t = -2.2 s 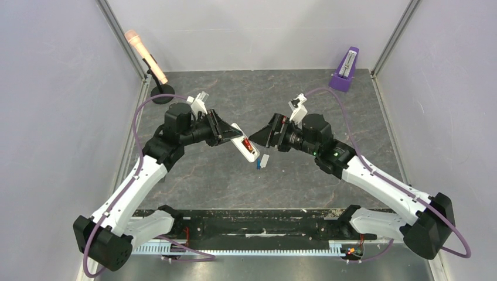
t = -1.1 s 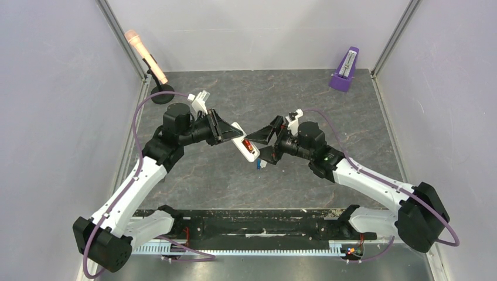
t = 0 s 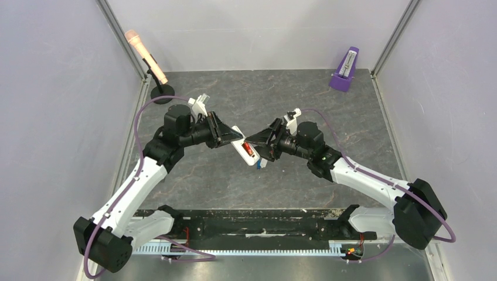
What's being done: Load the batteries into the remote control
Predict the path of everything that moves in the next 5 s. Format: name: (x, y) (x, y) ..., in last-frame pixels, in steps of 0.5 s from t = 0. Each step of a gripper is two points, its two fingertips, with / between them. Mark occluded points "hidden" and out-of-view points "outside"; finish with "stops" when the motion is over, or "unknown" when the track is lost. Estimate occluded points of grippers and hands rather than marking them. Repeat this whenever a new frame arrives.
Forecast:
white remote control: (245, 146) (244, 142) (243, 141) (242, 140) (243, 140) (244, 141) (234, 143) (218, 145) (210, 149) stops
red battery: (249, 149) (247, 145) (246, 143) (246, 142) (246, 143) (247, 144) (237, 146) (221, 147) (214, 150) stops
robot's left gripper: (240, 137)/(242, 135) (238, 135)/(240, 133) (236, 133)/(238, 130) (236, 132)/(238, 130) (237, 133)/(239, 131) (237, 133)/(239, 131) (235, 131)/(236, 129) (214, 137)/(217, 136) (205, 141)/(208, 140) stops
robot's right gripper: (246, 140)/(250, 150) (246, 137)/(251, 145) (248, 137)/(255, 142) (248, 136)/(259, 145) (246, 134)/(254, 144) (244, 138)/(249, 144) (243, 140)/(252, 148) (251, 141)/(261, 144) (258, 161)/(262, 160) (259, 164)/(262, 163) (257, 165)/(261, 164)

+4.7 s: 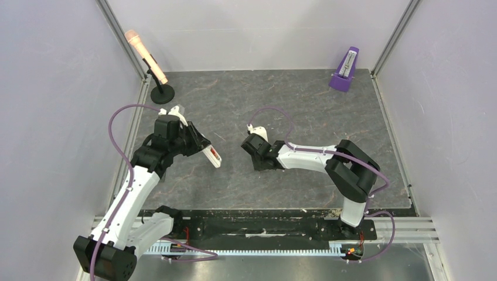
white remote control: (210, 151) (210, 152) (212, 153) (219, 146) (234, 138) (242, 140) (244, 143) (245, 147) stops
red battery: (214, 154) (214, 154) (217, 155) (223, 149) (237, 141) (245, 143) (247, 145) (247, 150) stops
blue battery: hidden hidden hidden (255, 161) (253, 157) (249, 147) (251, 145) (247, 150) stops
robot's left gripper: (206, 144)/(209, 142) (206, 144)/(209, 143) (208, 145)/(211, 143) (214, 139)/(217, 139) (230, 130)/(232, 131) (239, 133)/(239, 133) (240, 134)/(241, 134) (242, 139)/(242, 139) stops
robot's right gripper: (258, 165)/(261, 164) (257, 165)/(261, 163) (257, 165)/(258, 165) (257, 166)/(258, 166) (254, 159)/(255, 159) (248, 145)/(248, 144) (253, 149)/(253, 149) (249, 151)/(249, 151) (250, 153)/(250, 153) stops

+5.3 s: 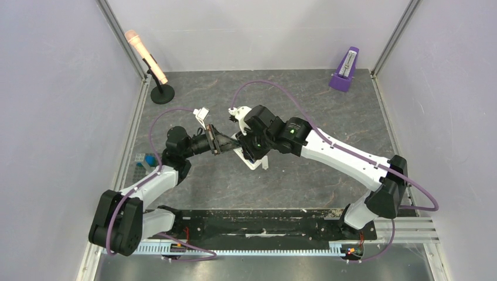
white remote control: (247, 151) (247, 147) (245, 133) (242, 125) stops
red battery: hidden (250, 144) (248, 134) (246, 125) (245, 121) (244, 119) (244, 119) (244, 119) (244, 120) stops
blue battery: hidden (252, 149) (250, 138) (248, 128) (245, 124) (243, 122) stops
robot's left gripper: (242, 144)/(242, 143) (243, 140)/(243, 139) (238, 126)/(238, 125) (235, 118)/(235, 116) stops
robot's right gripper: (246, 155)/(250, 152) (247, 146)/(257, 140) (260, 144)/(276, 142) (255, 129)/(265, 130) (254, 126)/(260, 129) (251, 124)/(256, 129) (251, 123)/(256, 129) (253, 122)/(257, 129) (250, 125)/(254, 132) stops

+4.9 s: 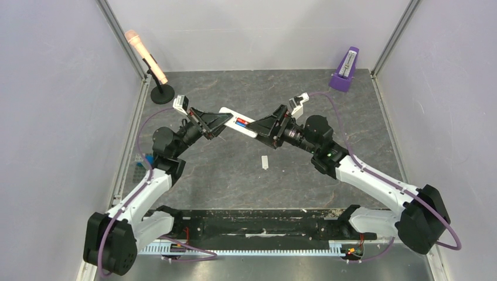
white remote control: (239, 123) (240, 128) (243, 131) (243, 133) (242, 134) (242, 135) (242, 135) (242, 136) (224, 146) (215, 152) (215, 155)
red battery: (243, 122) (244, 129) (247, 133) (247, 135) (246, 136) (246, 137) (245, 137) (245, 137) (229, 146) (220, 152) (220, 155)
blue battery: (241, 124) (243, 132) (245, 136) (244, 137) (244, 138) (244, 138) (244, 139) (243, 140) (228, 148) (219, 154) (219, 157)
robot's left gripper: (233, 116)/(232, 114) (234, 120)/(234, 119) (237, 123)/(237, 123) (237, 125)/(237, 124) (237, 126)/(237, 125) (237, 126)/(237, 125) (237, 127)/(238, 126) (237, 127)/(237, 126) (218, 137)/(220, 135) (210, 145)/(213, 143) (212, 147)/(215, 146)
robot's right gripper: (247, 125)/(253, 134) (248, 129)/(256, 130) (246, 131)/(254, 129) (243, 130)/(249, 127) (242, 130)/(250, 128) (245, 138)/(253, 134) (247, 140)/(250, 138) (248, 138)/(257, 134) (261, 142)/(275, 141) (263, 161)/(273, 158) (264, 166)/(269, 163)

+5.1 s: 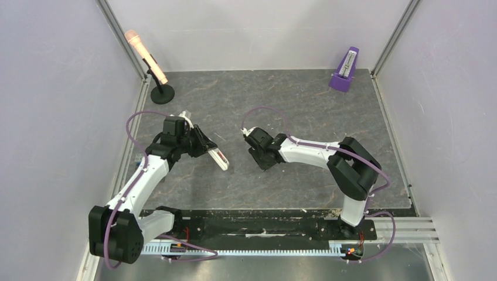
white remote control: (216, 155) (214, 155) (213, 154) (214, 152) (217, 147) (220, 142) (224, 126) (226, 118) stops
red battery: (221, 156) (219, 155) (217, 155) (218, 152) (222, 147) (225, 142) (228, 125) (230, 116) stops
blue battery: (220, 158) (218, 157) (217, 156) (217, 154) (221, 149) (224, 144) (228, 127) (230, 119) stops
white battery cover: hidden hidden hidden hidden hidden (249, 134) (243, 124) (241, 116) (241, 114) stops
robot's left gripper: (213, 148)/(216, 146) (212, 147)/(214, 146) (209, 146)/(212, 145) (208, 146)/(210, 144) (207, 146)/(210, 144) (215, 139)/(217, 137) (217, 117)/(217, 115) (219, 113)/(218, 111) stops
robot's right gripper: (264, 166)/(268, 163) (264, 166)/(267, 162) (266, 170)/(268, 165) (266, 170)/(267, 167) (264, 167)/(264, 167) (253, 139)/(253, 139) (240, 124)/(240, 124) (241, 115)/(241, 115) (241, 114)/(241, 114) (241, 111)/(241, 111) (242, 110)/(242, 110)

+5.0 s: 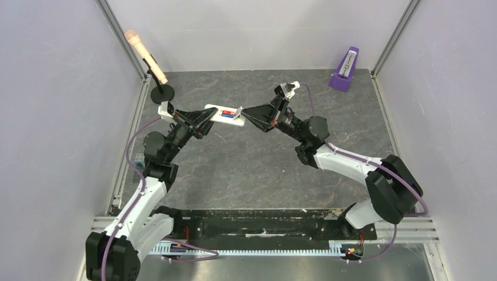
white remote control: (225, 115) (225, 115) (226, 116) (226, 118) (230, 125) (234, 138) (233, 148) (231, 156) (229, 162) (228, 166) (227, 168)
red battery: (228, 113) (229, 113) (229, 113) (229, 115) (233, 123) (237, 136) (237, 147) (235, 156) (233, 162) (232, 166) (231, 168)
blue battery: (228, 116) (228, 116) (228, 116) (228, 118) (232, 125) (236, 138) (236, 149) (234, 158) (232, 164) (231, 168) (230, 170)
white battery cover: (238, 113) (237, 114) (235, 115) (235, 118) (241, 128) (262, 162) (278, 192) stops
robot's left gripper: (218, 110)/(216, 108) (218, 110)/(216, 108) (218, 111)/(216, 109) (218, 114)/(217, 111) (219, 116)/(218, 114) (228, 131)/(228, 129) (226, 146)/(227, 143) (225, 150)/(226, 148) (224, 156)/(226, 154) (224, 159)/(225, 157) (223, 165)/(224, 162)
robot's right gripper: (242, 110)/(242, 110) (243, 113)/(243, 114) (243, 118)/(243, 119) (246, 117)/(244, 121) (247, 122)/(250, 128) (254, 132)/(261, 137) (270, 154)/(281, 155) (288, 188)/(295, 185) (287, 187)/(294, 185) (285, 189)/(289, 187) (285, 190)/(287, 190)

